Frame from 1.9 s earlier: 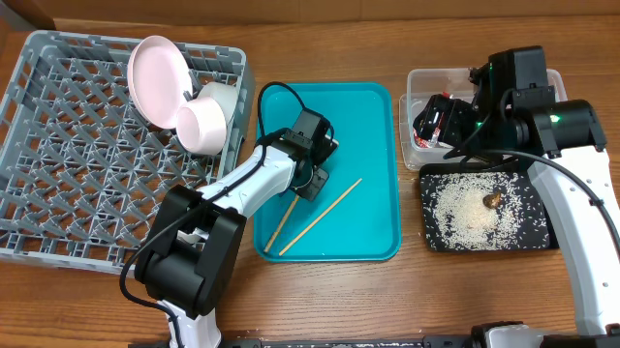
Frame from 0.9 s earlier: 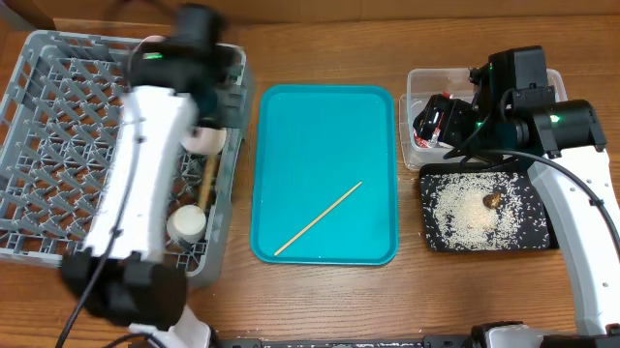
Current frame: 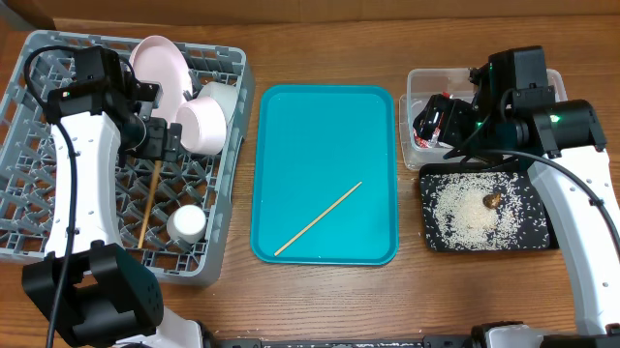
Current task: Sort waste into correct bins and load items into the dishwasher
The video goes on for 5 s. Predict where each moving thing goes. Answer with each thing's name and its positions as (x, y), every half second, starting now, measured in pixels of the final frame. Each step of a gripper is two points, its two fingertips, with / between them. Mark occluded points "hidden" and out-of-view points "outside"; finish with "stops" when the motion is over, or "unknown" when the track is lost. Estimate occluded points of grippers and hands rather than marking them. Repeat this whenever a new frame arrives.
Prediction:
wooden chopstick: (319, 218) (319, 218) (319, 218) (319, 218) (315, 215) (305, 201) (292, 182) (262, 165) (162, 155) (167, 157) hidden
robot's left gripper: (127, 145)/(176, 150) (171, 102)/(221, 114) (291, 153)/(320, 176) (318, 190)/(338, 210) (316, 195)/(330, 209) (324, 196)/(326, 198) (322, 195)/(322, 195) (262, 134)/(262, 134) (160, 128)/(160, 128) (138, 137)/(167, 143) (146, 92)/(185, 96)

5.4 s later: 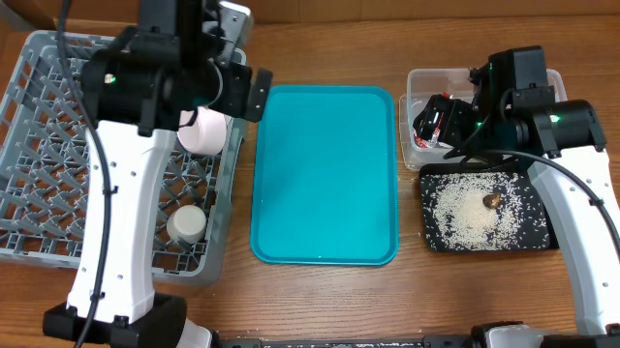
robot's left gripper: (210, 73)/(267, 90) (218, 75)/(274, 92) (219, 75)/(274, 93) (219, 75)/(274, 93) (219, 75)/(274, 93) (219, 75)/(274, 93) (218, 76)/(273, 94) (204, 55)/(262, 74) (162, 132)/(223, 148) (173, 190)/(229, 202) (182, 198)/(235, 210)
robot's right gripper: (416, 125)/(461, 142) (427, 111)/(475, 126) (465, 111)/(520, 120) (465, 182)/(514, 187) (458, 193)/(503, 196) stops

